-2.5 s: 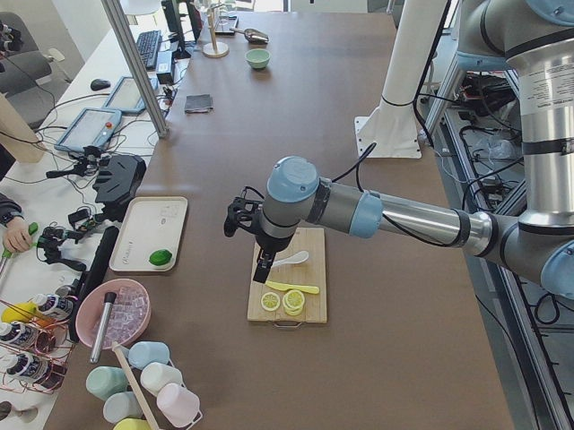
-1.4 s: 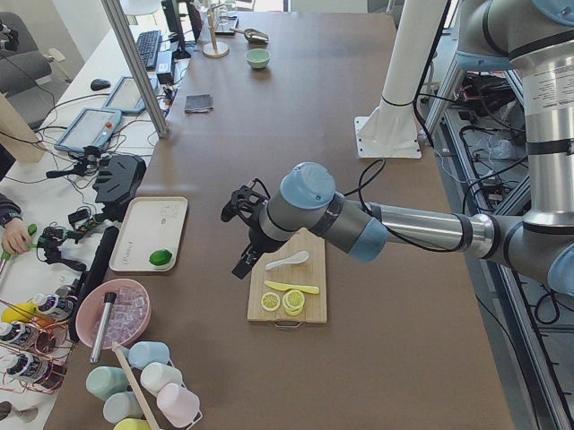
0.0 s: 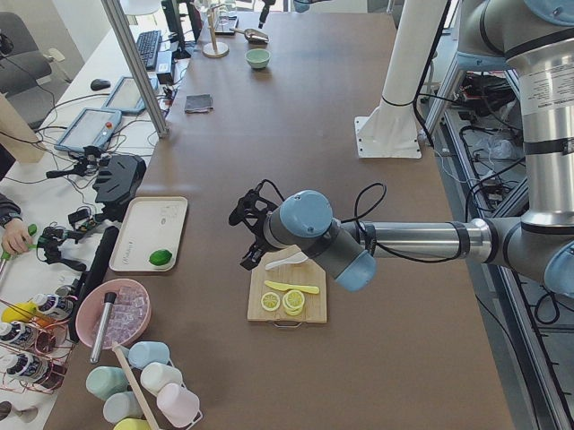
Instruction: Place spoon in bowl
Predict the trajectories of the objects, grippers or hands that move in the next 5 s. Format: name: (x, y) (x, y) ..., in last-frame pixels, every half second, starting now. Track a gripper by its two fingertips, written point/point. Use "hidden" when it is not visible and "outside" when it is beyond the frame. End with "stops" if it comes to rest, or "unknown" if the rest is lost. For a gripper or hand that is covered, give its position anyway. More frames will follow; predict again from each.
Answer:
green bowl: (257, 58) (257, 58) (257, 59) (253, 67) (254, 87) (262, 106) (273, 120) (277, 124) stops
robot's left gripper: (246, 259)/(266, 232) (248, 259)/(267, 232) (248, 259)/(268, 232) (249, 259)/(268, 232) (249, 258)/(268, 232) (250, 257)/(270, 230) (252, 254)/(272, 228) (256, 257)/(271, 229) (263, 257)/(271, 227) (268, 251)/(270, 224) (271, 265)/(270, 242)
robot's right gripper: (261, 33)/(264, 28) (256, 56)/(260, 52) (258, 61)/(261, 58) (257, 67)/(257, 66) (258, 83)/(258, 82) (274, 107)/(274, 107) (282, 117)/(282, 117) (270, 108)/(276, 104) (257, 73)/(264, 66) (259, 38)/(261, 30) (273, 15)/(272, 8)

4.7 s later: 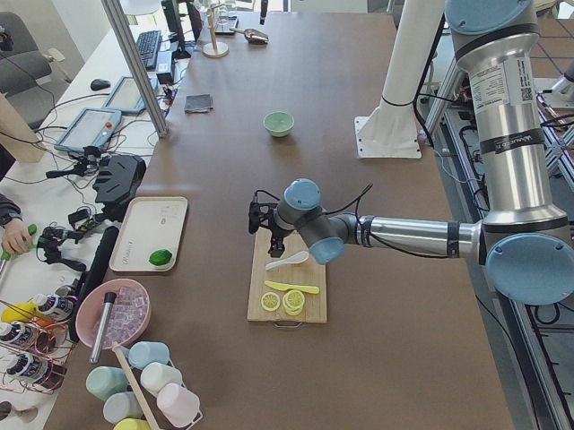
white spoon: (290, 260) (290, 260) (290, 260) (290, 260) (289, 259) (286, 251) (278, 199) (275, 162) (274, 132) (273, 126) (273, 126)
robot's left gripper: (270, 253)/(271, 227) (271, 270)/(270, 248) (274, 271)/(273, 251) (278, 273)/(277, 256) (277, 269)/(276, 262) (274, 256)/(274, 252) (263, 207)/(263, 202) (270, 142)/(269, 138) (272, 127)/(270, 123) (274, 122)/(273, 119) (280, 125)/(273, 107)
robot's right gripper: (263, 28)/(264, 21) (277, 12)/(275, 6) (284, 8)/(281, 3) (285, 8)/(283, 2) (286, 7)/(284, 2) (288, 7)/(287, 2) (290, 7)/(289, 1) (297, 10)/(297, 4) stops

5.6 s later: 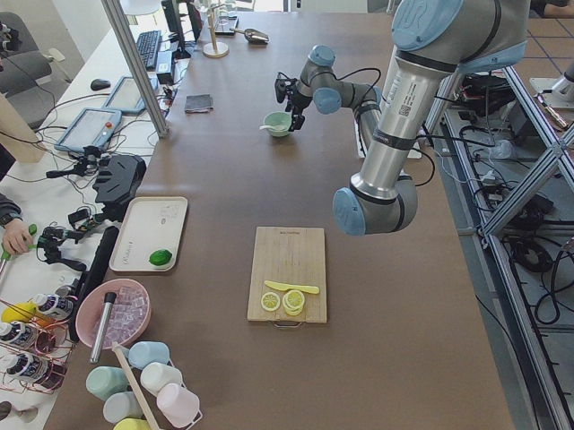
robot's left gripper: (290, 132)/(287, 115) (281, 144)/(285, 131) (266, 200)/(276, 180) (263, 260)/(276, 233) (266, 301)/(278, 271) (280, 326)/(291, 295) (283, 314)/(291, 282) (286, 312)/(293, 280) stops

